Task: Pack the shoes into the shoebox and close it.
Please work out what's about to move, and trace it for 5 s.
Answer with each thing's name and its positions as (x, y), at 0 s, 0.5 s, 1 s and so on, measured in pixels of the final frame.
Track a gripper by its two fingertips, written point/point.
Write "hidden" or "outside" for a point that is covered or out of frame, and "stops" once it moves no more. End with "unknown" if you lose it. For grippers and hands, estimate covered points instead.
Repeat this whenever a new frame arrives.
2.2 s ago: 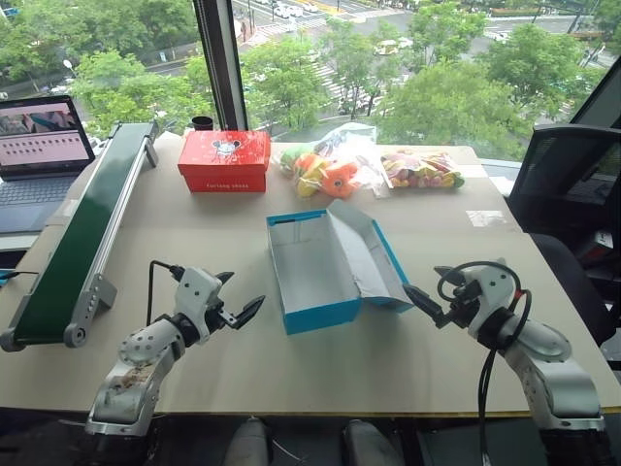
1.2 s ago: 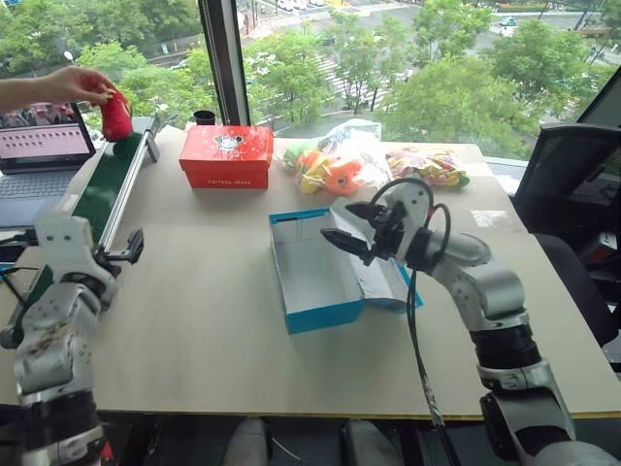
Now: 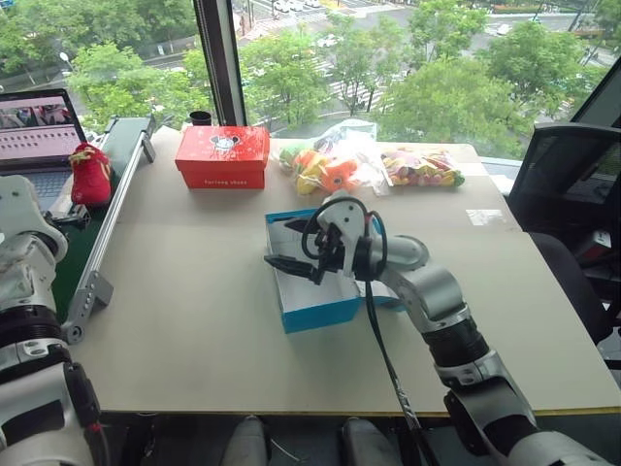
red shoe with yellow markings: (90, 176) (75, 205) (63, 228) (97, 169) (247, 136) (310, 149) (325, 160) (322, 164) (321, 203) (324, 254) (338, 257)
blue shoebox with hinged lid: (332, 267) (332, 267) (332, 267) (339, 266) (337, 265) (334, 264) (334, 264) (334, 264) (334, 264) (335, 263) (343, 258)
left gripper: (39, 210)/(84, 206) (39, 220)/(86, 219) (41, 233)/(78, 234) (74, 181)/(105, 180) (227, 150)/(249, 148) (293, 161)/(312, 159) (308, 170)/(326, 168) (299, 172)/(330, 170) (264, 185)/(299, 189) (224, 200)/(257, 214) (225, 191)/(258, 207)
right gripper: (284, 224)/(264, 257) (298, 218)/(275, 249) (306, 214)/(282, 243) (314, 200)/(287, 223) (330, 168)/(319, 167) (337, 157)/(330, 152) (339, 156)/(331, 153) (339, 160)/(331, 157) (336, 192)/(330, 195) (332, 234)/(329, 244) (332, 242)/(323, 250)

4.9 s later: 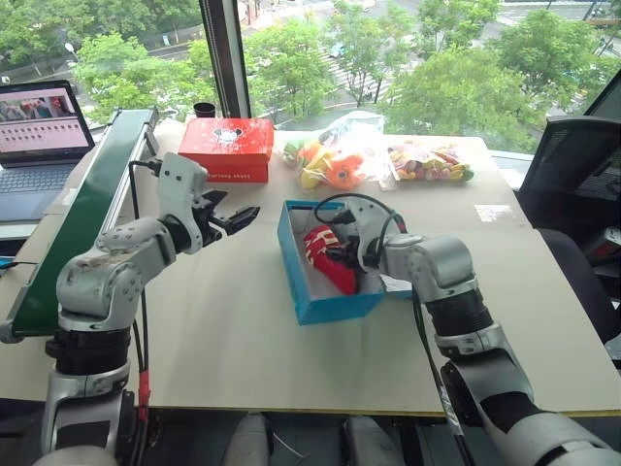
red shoe with yellow markings: hidden hidden hidden (123, 126) (107, 150) (92, 177) (88, 192) (97, 183) (133, 174) (272, 166) (291, 167)
left gripper: (227, 192)/(260, 208) (171, 209)/(207, 219) (103, 232)/(144, 234) (36, 254)/(81, 249) (31, 248)/(75, 244) (24, 239)/(69, 235) (37, 236)/(80, 233) (67, 215)/(103, 212) (118, 196)/(147, 194) (258, 185)/(278, 187) (281, 187)/(300, 188)
right gripper: (331, 244)/(325, 252) (317, 236)/(305, 250) (299, 228)/(282, 250) (280, 220)/(259, 250) (282, 213)/(259, 245) (281, 208)/(258, 241) (281, 204)/(257, 236) (280, 199)/(256, 226) (287, 186)/(265, 203) (325, 143)/(318, 133) (326, 156)/(320, 148)

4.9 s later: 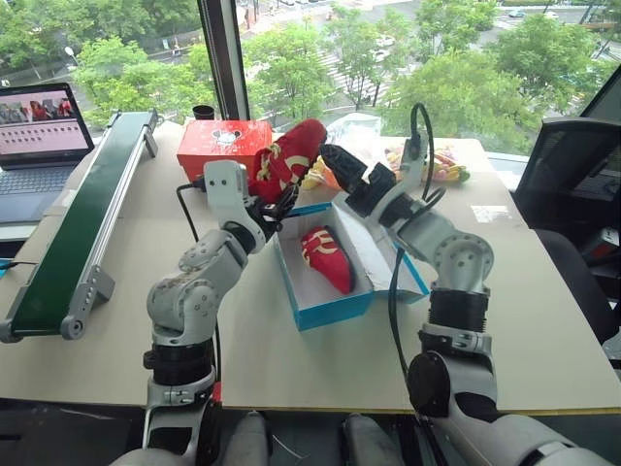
red shoe with yellow markings: (327, 259) (327, 259) (327, 259) (330, 259) (327, 259) (327, 259) (327, 266) (330, 278) (331, 275) stops
red shoe with yellow markings: (286, 164) (312, 179) (304, 172) (292, 230) (320, 214) (315, 247) (319, 282) (316, 301) (319, 299) stops
blue shoebox with hinged lid: (340, 264) (340, 264) (340, 264) (343, 264) (340, 264) (340, 264) (337, 272) (341, 281) (343, 280) (343, 277) (344, 274)
left gripper: (276, 183)/(295, 184) (301, 199)/(320, 200) (278, 201)/(319, 206) (230, 231)/(263, 250) (197, 250)/(231, 267) (219, 269)/(244, 303) (222, 276)/(245, 310) (229, 278)/(252, 313) (240, 275)/(261, 311) (253, 265)/(268, 304) (261, 251)/(272, 290)
right gripper: (327, 154)/(321, 146) (323, 163)/(314, 156) (320, 166)/(311, 160) (301, 211)/(291, 218) (327, 199)/(319, 204) (320, 228)/(311, 234) (323, 262)/(315, 271) (322, 291)/(319, 303) (321, 257)/(319, 286) (386, 284)/(373, 299) (424, 331)/(413, 336)

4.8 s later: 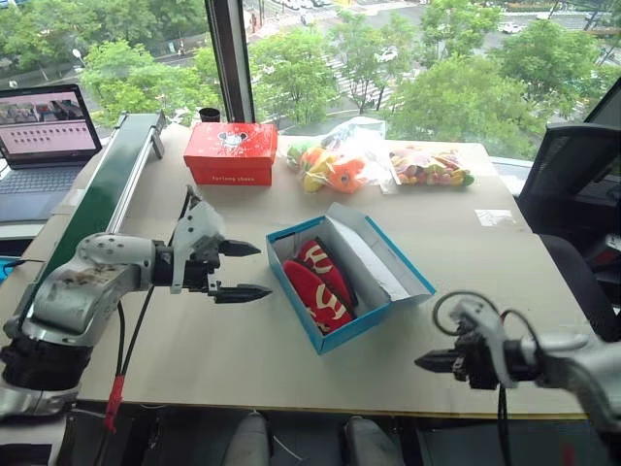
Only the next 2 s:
blue shoebox with hinged lid: (342, 277) (347, 270) (353, 252) (323, 281) (327, 281)
right gripper: (427, 355)/(414, 361) (419, 296)/(410, 297) (422, 246)/(415, 245) (355, 255)/(346, 257) (298, 263)/(288, 270)

